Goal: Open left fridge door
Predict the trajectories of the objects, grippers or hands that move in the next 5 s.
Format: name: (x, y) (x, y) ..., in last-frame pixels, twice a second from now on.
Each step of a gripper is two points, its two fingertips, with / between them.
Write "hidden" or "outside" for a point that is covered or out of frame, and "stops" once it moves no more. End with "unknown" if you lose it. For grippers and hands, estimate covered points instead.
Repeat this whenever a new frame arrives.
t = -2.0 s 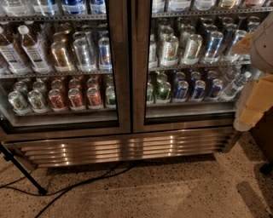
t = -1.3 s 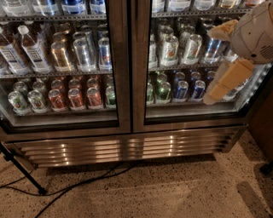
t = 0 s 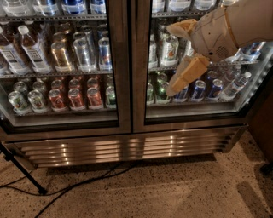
robot gripper: (168, 29)/(169, 93) (149, 22)/(151, 85) (139, 20)/(142, 83) (134, 19)/(139, 83) (131, 17)/(132, 81) (129, 14)/(124, 75) (131, 12)/(123, 66) (131, 11)/(121, 59) (127, 9)/(118, 56) (124, 8)/(116, 53) (124, 9)/(116, 49)

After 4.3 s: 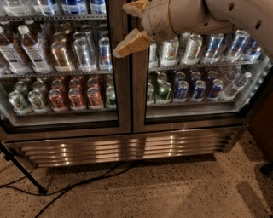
robot gripper: (125, 8)/(116, 54) (124, 9)/(116, 50) (123, 10)/(116, 47) (123, 10)/(117, 45) (123, 10)/(117, 45) (123, 10)/(118, 45) (125, 11)/(119, 44) stops

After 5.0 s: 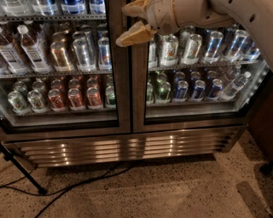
robot gripper: (123, 9)/(119, 43) (123, 9)/(119, 43) (123, 9)/(119, 42) (123, 9)/(119, 39) (123, 10)/(121, 30) (123, 10)/(122, 22) (123, 11)/(123, 19) (122, 16)/(122, 21) (122, 18)/(122, 21) (121, 18)/(121, 21) (119, 18)/(119, 21)

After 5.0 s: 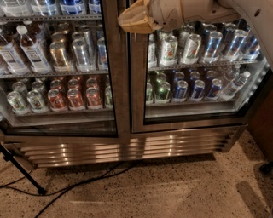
steel-framed glass fridge door: (64, 72) (64, 72) (64, 72) (63, 74) (63, 74) (63, 76) (63, 77) (62, 77) (62, 78) (62, 80) (61, 81)
robot gripper: (119, 18)/(119, 21) (120, 17)/(120, 21) (119, 13)/(119, 17) (117, 14)/(117, 18) (116, 14)/(116, 18) (112, 10)/(113, 14) (110, 2)/(110, 7) (111, 2)/(112, 7) (112, 1)/(113, 6) (139, 11)/(140, 17) (167, 20)/(166, 28)

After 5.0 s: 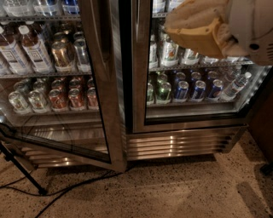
steel-framed glass fridge door: (61, 81) (60, 82) (60, 83) (60, 83) (60, 83) (59, 84) (58, 84) (57, 86) (54, 89) (53, 91) (41, 122)
robot gripper: (167, 20)/(166, 28) (165, 21)/(164, 28) (157, 24)/(155, 29) (150, 27)/(148, 32) (132, 18)/(130, 24) (114, 9)/(113, 14) (112, 6)/(111, 12) (109, 5)/(108, 11) (103, 6)/(103, 11) (99, 6)/(99, 11) (71, 4)/(71, 11)

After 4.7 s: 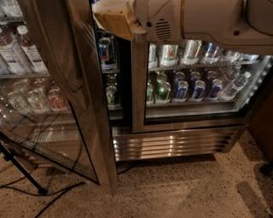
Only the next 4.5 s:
steel-framed glass fridge door: (53, 91) (36, 138) (29, 155) (28, 159) (26, 164) (22, 168) (18, 173) (12, 174) (6, 168) (5, 150)
robot gripper: (94, 6)/(94, 12) (59, 3)/(59, 11) (24, 1)/(25, 10) (1, 0)/(3, 9) outside outside outside outside outside outside

